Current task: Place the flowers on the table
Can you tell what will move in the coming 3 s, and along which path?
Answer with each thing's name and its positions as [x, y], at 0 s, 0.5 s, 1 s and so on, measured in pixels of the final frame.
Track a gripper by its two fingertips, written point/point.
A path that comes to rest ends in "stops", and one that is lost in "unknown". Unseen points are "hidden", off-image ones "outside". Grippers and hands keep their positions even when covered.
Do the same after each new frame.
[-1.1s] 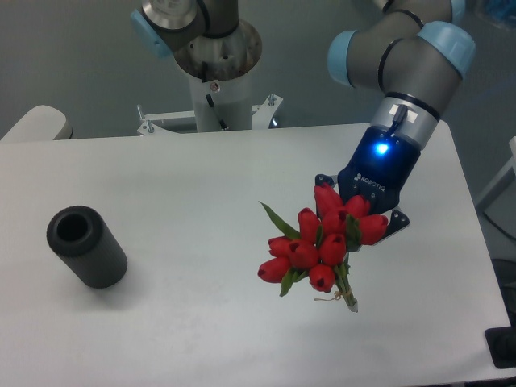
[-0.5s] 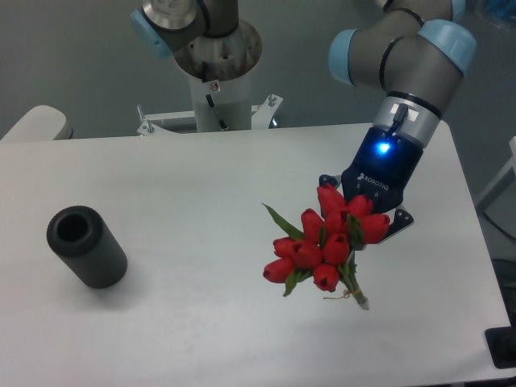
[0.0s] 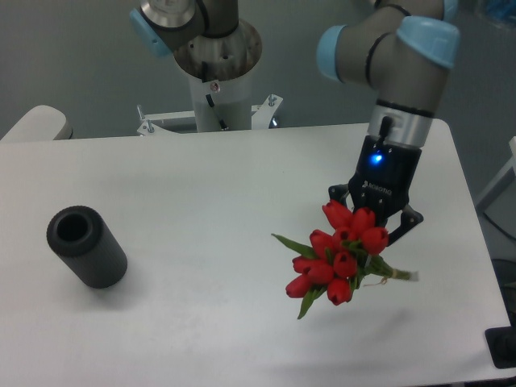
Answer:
red tulip bouquet: [341, 258] [335, 256] [312, 244] [297, 250] [293, 268] stops
gripper: [366, 264]/[350, 257] [353, 258]/[341, 250] [325, 241]/[316, 233] [305, 243]/[297, 233] [320, 255]/[294, 224] [336, 274]/[305, 244] [310, 295]/[271, 268]

